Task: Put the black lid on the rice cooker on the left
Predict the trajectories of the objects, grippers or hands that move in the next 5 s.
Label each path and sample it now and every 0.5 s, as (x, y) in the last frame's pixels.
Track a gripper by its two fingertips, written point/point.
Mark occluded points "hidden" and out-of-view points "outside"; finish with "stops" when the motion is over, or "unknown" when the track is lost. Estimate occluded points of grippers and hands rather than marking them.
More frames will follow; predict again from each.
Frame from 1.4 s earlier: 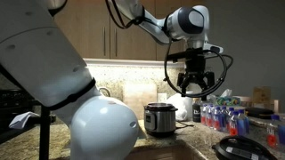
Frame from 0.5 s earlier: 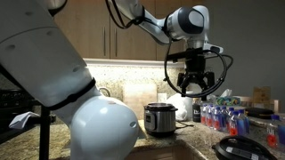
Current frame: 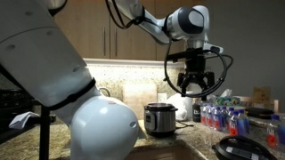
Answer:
black lid with handle: (244, 151) (244, 151) (244, 151) (244, 151) (244, 151) (244, 151) (241, 150) stops
gripper: (203, 101)/(185, 98) (203, 101)/(185, 98) (206, 107)/(193, 98) (208, 123)/(203, 110) (210, 125)/(206, 112) (237, 138)/(233, 123) (251, 158)/(247, 142) (237, 148)/(237, 134) (231, 139)/(234, 126) (235, 139)/(237, 132) (239, 136)/(239, 135)

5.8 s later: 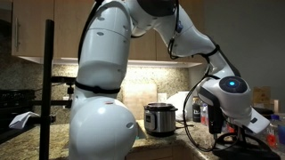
black lid with handle: (244, 148) (247, 133) (241, 122) (232, 120) (215, 109) (190, 102) (172, 99) (164, 99) (159, 100) (160, 102) (160, 102)
gripper: (239, 137)/(239, 135) (242, 121)/(241, 119) (233, 107)/(232, 106) (224, 113)/(223, 111) (211, 97)/(210, 96) (188, 92)/(188, 91) (162, 90)/(162, 89) (155, 89)/(155, 88) (158, 95)/(158, 95) (160, 95)/(160, 95) (162, 95)/(162, 94)

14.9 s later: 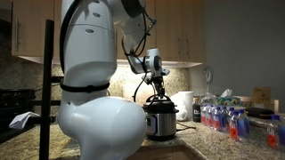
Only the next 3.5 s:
gripper: (162, 99)/(160, 97) (163, 100)/(162, 96) (162, 99)/(160, 95) (164, 99)/(162, 93) (167, 93)/(163, 84) (180, 94)/(176, 85) (200, 101)/(194, 91) (209, 105)/(202, 94)

